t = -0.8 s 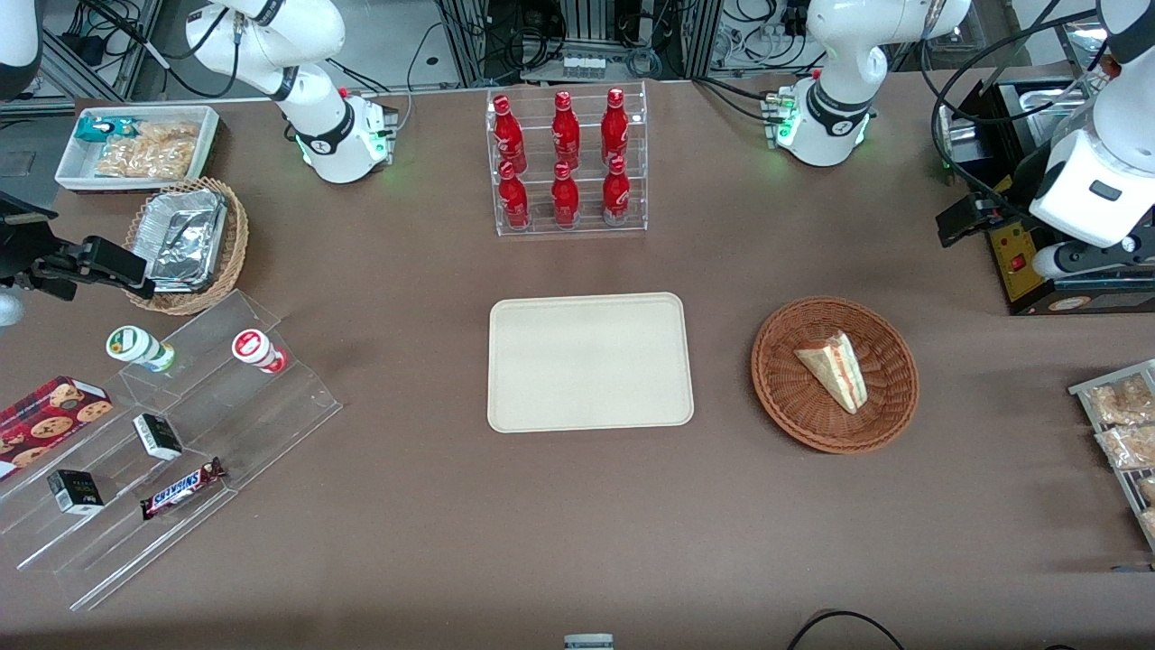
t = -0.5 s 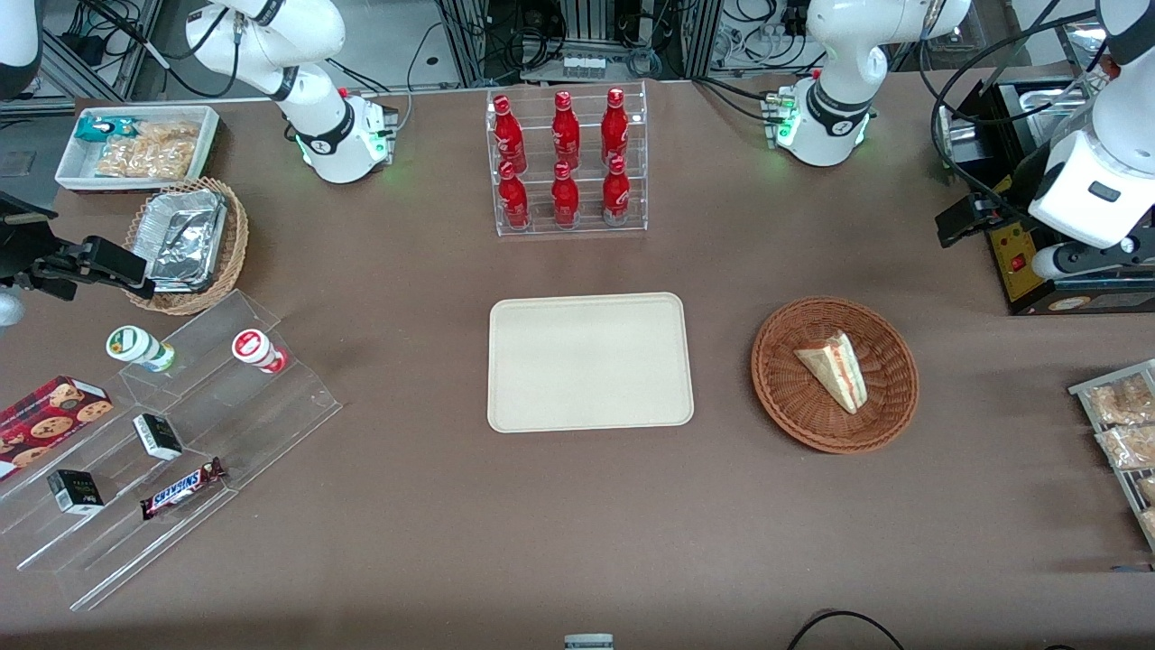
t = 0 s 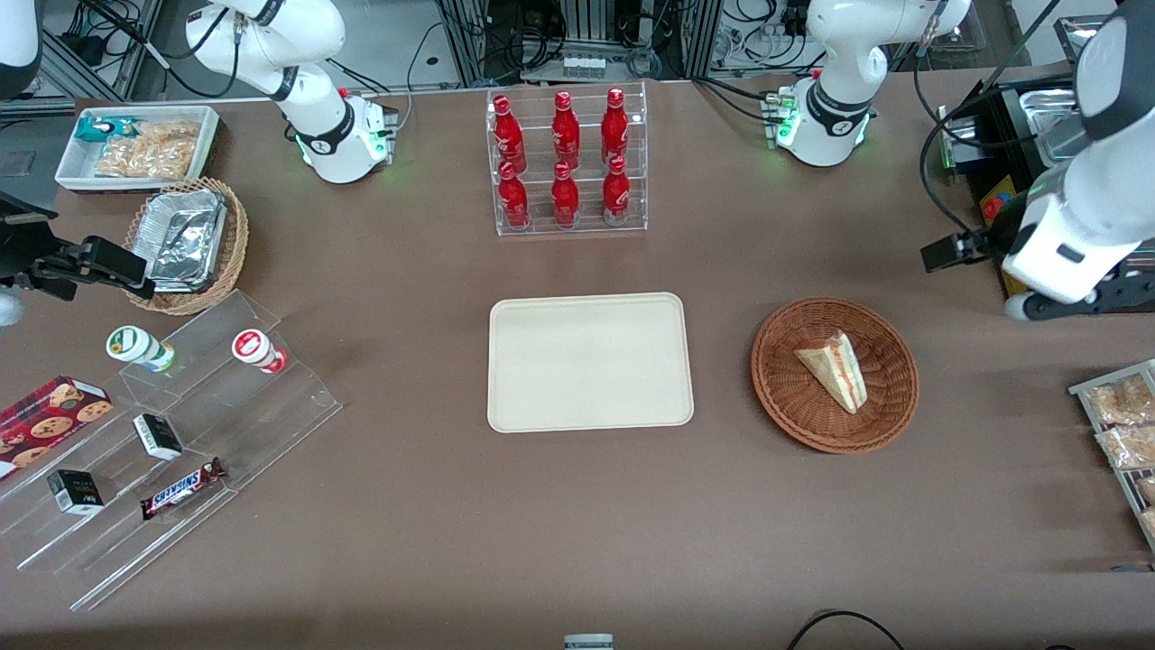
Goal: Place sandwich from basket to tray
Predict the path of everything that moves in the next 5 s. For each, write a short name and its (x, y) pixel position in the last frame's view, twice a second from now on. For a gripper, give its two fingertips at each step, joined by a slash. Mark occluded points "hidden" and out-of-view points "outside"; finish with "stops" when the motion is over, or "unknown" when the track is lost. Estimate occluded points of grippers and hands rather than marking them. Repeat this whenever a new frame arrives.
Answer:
triangular sandwich: (832, 370) (832, 370) (832, 370) (832, 370) (832, 370) (832, 370) (832, 370) (833, 374) (833, 378) (838, 386) (797, 386)
gripper: (929, 266)/(999, 251) (886, 330)/(945, 312) (850, 365)/(896, 338) (807, 374)/(848, 345) (810, 370)/(848, 339) (816, 375)/(855, 343) (817, 364)/(854, 333) (818, 366)/(848, 339) (826, 361)/(836, 352) (837, 372)/(846, 365) (800, 368)/(808, 364)

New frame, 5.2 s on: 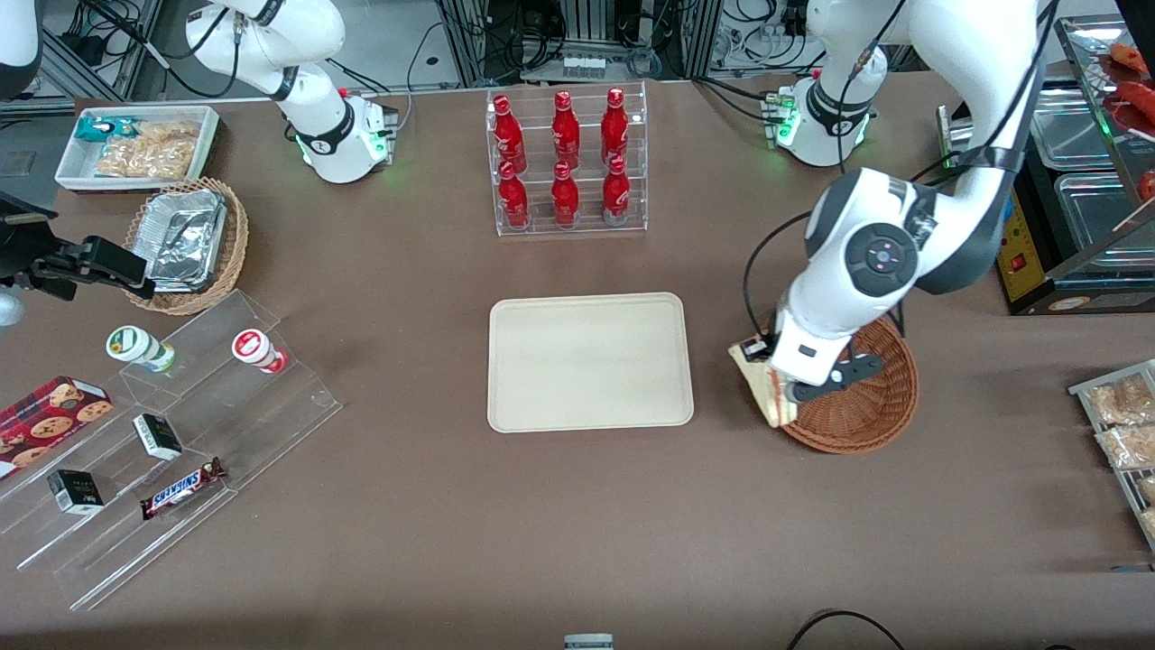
triangular sandwich: (763, 381) (697, 372) (655, 369) (614, 367) (598, 364) stops
gripper: (763, 357)/(771, 354) (695, 340)/(703, 339) (638, 336)/(646, 335) (609, 341)/(617, 340) (593, 336)/(601, 335) (586, 345)/(599, 343) (572, 350)/(614, 343) (587, 379)/(638, 368) (647, 385)/(702, 365) (745, 336)/(806, 318) (892, 272)/(961, 257)

